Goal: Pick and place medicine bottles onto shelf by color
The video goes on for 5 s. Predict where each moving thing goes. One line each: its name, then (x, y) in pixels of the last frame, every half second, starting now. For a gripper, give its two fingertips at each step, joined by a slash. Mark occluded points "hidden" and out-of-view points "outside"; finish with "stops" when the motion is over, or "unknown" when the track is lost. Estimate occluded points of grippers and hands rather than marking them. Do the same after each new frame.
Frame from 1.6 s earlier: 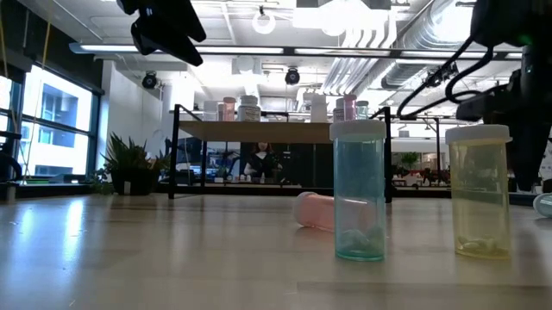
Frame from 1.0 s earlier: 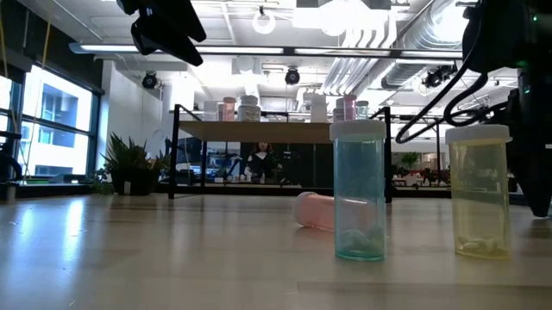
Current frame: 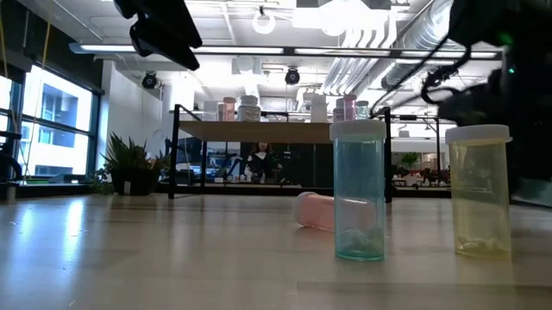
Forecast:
small teal pill bottle: (535, 189) (452, 130) (376, 68) hidden hidden hidden hidden hidden hidden hidden hidden
robot's left gripper: (197, 68)/(199, 49) (207, 72)/(210, 55) (229, 52)/(234, 29) (266, 1)/outside outside outside outside outside outside outside outside
robot's right gripper: (508, 200)/(525, 202) (421, 136)/(431, 141) (357, 71)/(364, 79) outside outside outside outside outside outside outside outside

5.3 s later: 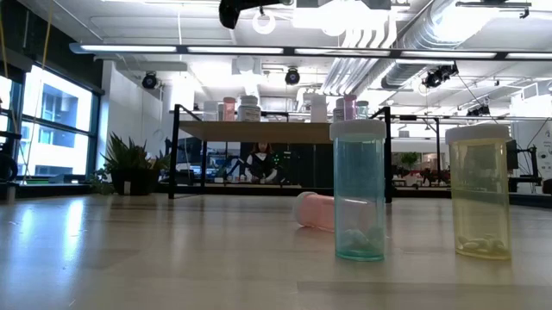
small teal pill bottle: (287, 0) (303, 1) (310, 0) (310, 0) (310, 0) (311, 0) (312, 3) (309, 11) (309, 22) (317, 30) (317, 37)
robot's left gripper: outside (310, 5)/outside outside outside outside outside (307, 8)/outside (289, 16)/outside (272, 29)/(280, 16) (261, 38)/(268, 29) (250, 44)/(258, 38)
robot's right gripper: outside outside outside outside outside outside outside outside/(310, 3) (305, 10)/(309, 17) (316, 19)/(321, 24) (315, 24)/(320, 28)

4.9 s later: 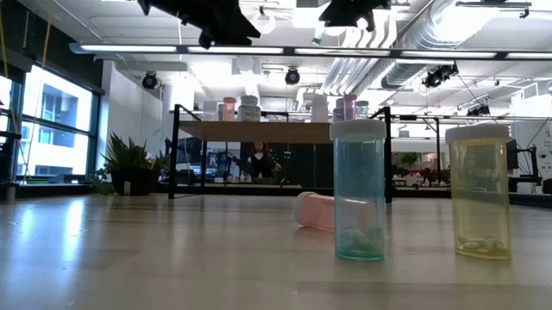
small teal pill bottle: (320, 32) (305, 59) (300, 93) (301, 107) (304, 111) stops
robot's right gripper: (318, 22)/(323, 26) (301, 50)/(307, 54) (294, 82)/(299, 86) (296, 109)/(302, 112) (299, 113)/(304, 116) (300, 114)/(305, 116) (301, 116)/(308, 118) (300, 115)/(308, 117) (300, 114)/(308, 116) (300, 102)/(307, 104) (306, 74)/(313, 78)

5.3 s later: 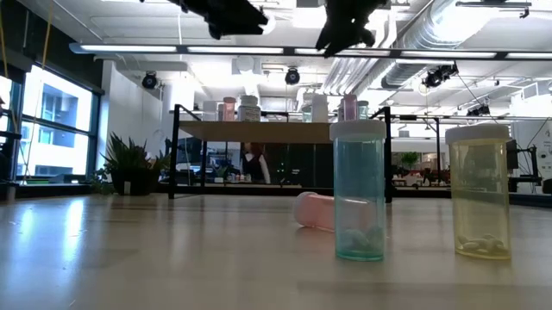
robot's left gripper: (263, 32)/(266, 23) (268, 8)/outside (249, 7)/outside outside (236, 4)/outside (227, 17)/outside stops
robot's right gripper: (316, 52)/(323, 58) (341, 10)/(345, 23) outside outside outside outside outside outside outside outside outside

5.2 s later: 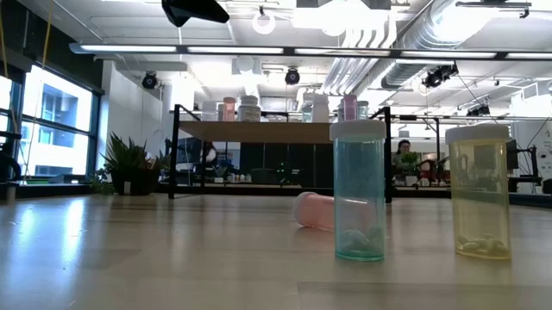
white medicine bottle: hidden hidden (436, 29) (349, 13) (313, 9) (298, 10) (294, 52) (291, 77) (289, 90) stops
robot's left gripper: (227, 19)/outside (227, 36)/(228, 14) (230, 44)/(233, 24) (244, 29)/(247, 9) (248, 38)/(254, 26) (250, 49)/(257, 40) (246, 55)/(253, 49) (248, 54)/(254, 48) (264, 71)/(268, 63) (273, 93)/(279, 88) (277, 98)/(283, 93)
robot's right gripper: outside outside (441, 13)/(437, 36) outside/(346, 10) outside/(315, 8) (298, 5)/(303, 12) (299, 53)/(304, 57) (286, 78)/(290, 82) (289, 86)/(292, 90) stops

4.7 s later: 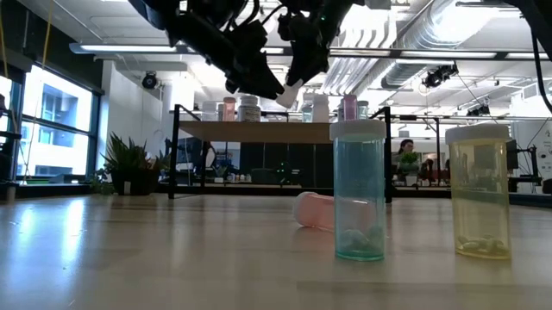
white medicine bottle: (290, 94) (289, 93) (288, 91) (293, 93) (299, 97) (298, 104) (297, 110) stops
robot's left gripper: (276, 97)/(282, 92) (277, 98)/(283, 93) (277, 98)/(283, 93) (274, 88)/(281, 82) (270, 68)/(276, 61) (265, 51)/(270, 43) (264, 53)/(270, 45) (264, 54)/(269, 45) (260, 63)/(263, 53) (261, 61)/(262, 50) (263, 55)/(264, 44)
robot's right gripper: (289, 85)/(292, 89) (288, 84)/(293, 89) (280, 81)/(286, 86) (287, 87)/(294, 91) (294, 93)/(301, 96) (290, 103)/(297, 106) (292, 109)/(299, 112) (291, 110)/(300, 113) (284, 98)/(296, 103) (288, 79)/(298, 83) (297, 58)/(306, 63)

